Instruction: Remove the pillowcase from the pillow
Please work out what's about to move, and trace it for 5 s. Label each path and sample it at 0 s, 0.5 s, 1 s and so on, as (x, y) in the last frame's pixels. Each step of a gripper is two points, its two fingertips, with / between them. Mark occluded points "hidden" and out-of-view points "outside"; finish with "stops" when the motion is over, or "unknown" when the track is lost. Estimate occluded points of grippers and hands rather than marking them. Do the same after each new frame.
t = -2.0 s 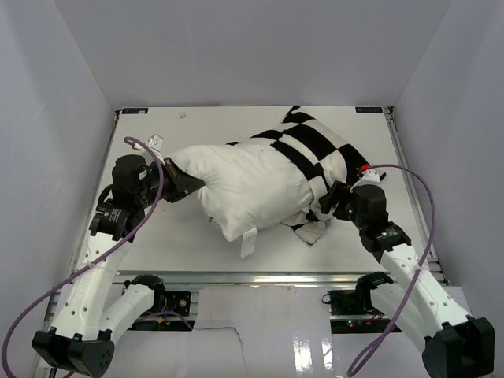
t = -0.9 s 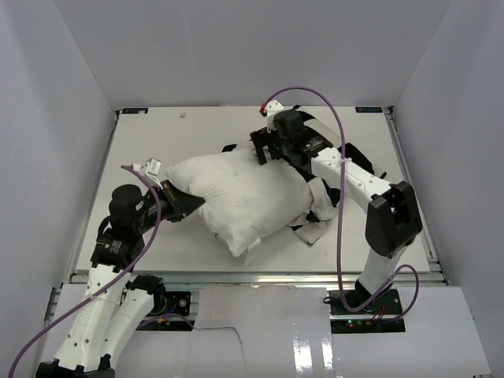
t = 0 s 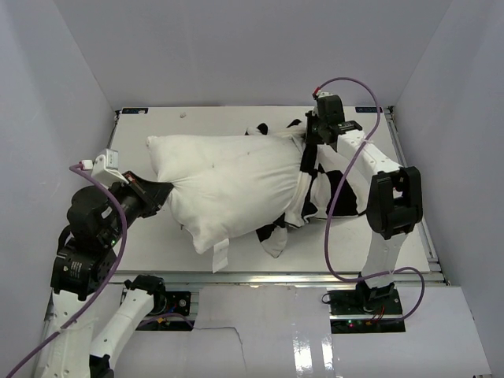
white pillow: (235, 184) (230, 187) (238, 182) (247, 172) (251, 151) (243, 176) (242, 184) (233, 182) (223, 180) (222, 184) (229, 185)
black and white checkered pillowcase: (317, 186) (315, 187) (307, 180) (318, 176) (309, 172) (304, 161) (302, 161) (305, 169) (308, 178) stops
robot's left gripper: (169, 183)/(169, 183) (176, 181)/(176, 181) (183, 177)/(183, 177) (193, 160)/(193, 160) (204, 105)/(204, 105) (193, 172)/(193, 172) (198, 195)/(198, 195) (195, 200)/(195, 200) (151, 181)/(151, 181) (153, 184)/(153, 184) (169, 179)/(169, 179)
robot's right gripper: (307, 138)/(307, 138) (279, 138)/(301, 132) (287, 210)/(305, 200) (296, 220)/(305, 218) (331, 195)/(331, 195) (333, 183)/(348, 187) (285, 135)/(307, 125) (285, 126)/(301, 120) (304, 136)/(314, 136) (305, 135)/(323, 137) (306, 130)/(327, 124)

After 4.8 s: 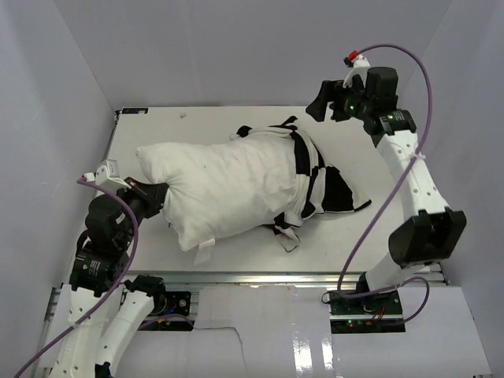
white pillow: (227, 188) (234, 178) (241, 165) (244, 146) (226, 139) (213, 148) (220, 147) (241, 141) (260, 139) (263, 157) (250, 192)
black and white checkered pillowcase: (311, 180) (304, 178) (307, 174) (303, 168) (288, 172) (277, 180) (275, 177) (298, 173) (319, 181) (332, 181) (336, 172)
robot's left gripper: (167, 183)/(167, 183) (176, 172)/(176, 172) (184, 155)/(184, 155) (179, 121)/(179, 121) (169, 95)/(169, 95) (170, 108)/(170, 108) (171, 118)/(171, 118) (192, 97)/(192, 97) (202, 93)/(202, 93) (185, 117)/(185, 117) (170, 164)/(177, 159)
robot's right gripper: (307, 110)/(328, 107) (290, 200)/(308, 192) (301, 207)/(311, 205) (327, 183)/(327, 183) (344, 176)/(344, 176) (294, 161)/(309, 156) (286, 177)/(287, 177) (320, 173)/(320, 173) (346, 172)/(346, 173) (370, 177)/(370, 178) (355, 171)/(356, 171)

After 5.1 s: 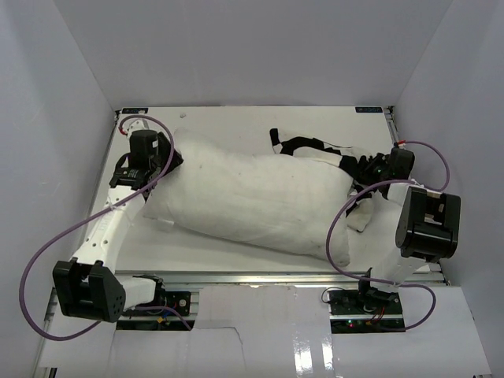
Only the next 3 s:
white pillow: (248, 197) (239, 198) (230, 186) (196, 169) (215, 172) (193, 167) (189, 169)
black and white checkered pillowcase: (337, 171) (337, 173) (331, 178) (327, 179) (332, 180) (330, 180) (328, 181)
robot's left gripper: (166, 165)/(181, 156) (188, 158)/(214, 154) (228, 180)/(228, 180) (169, 122)/(169, 122) (184, 145)/(184, 145) (161, 154)/(161, 154) (155, 159)/(171, 142)
robot's right gripper: (355, 171)/(355, 171) (350, 170)/(350, 170) (345, 173)/(346, 174) (379, 183)/(379, 183) (364, 178)/(364, 178) (377, 184)/(378, 184) (359, 170)/(376, 182)

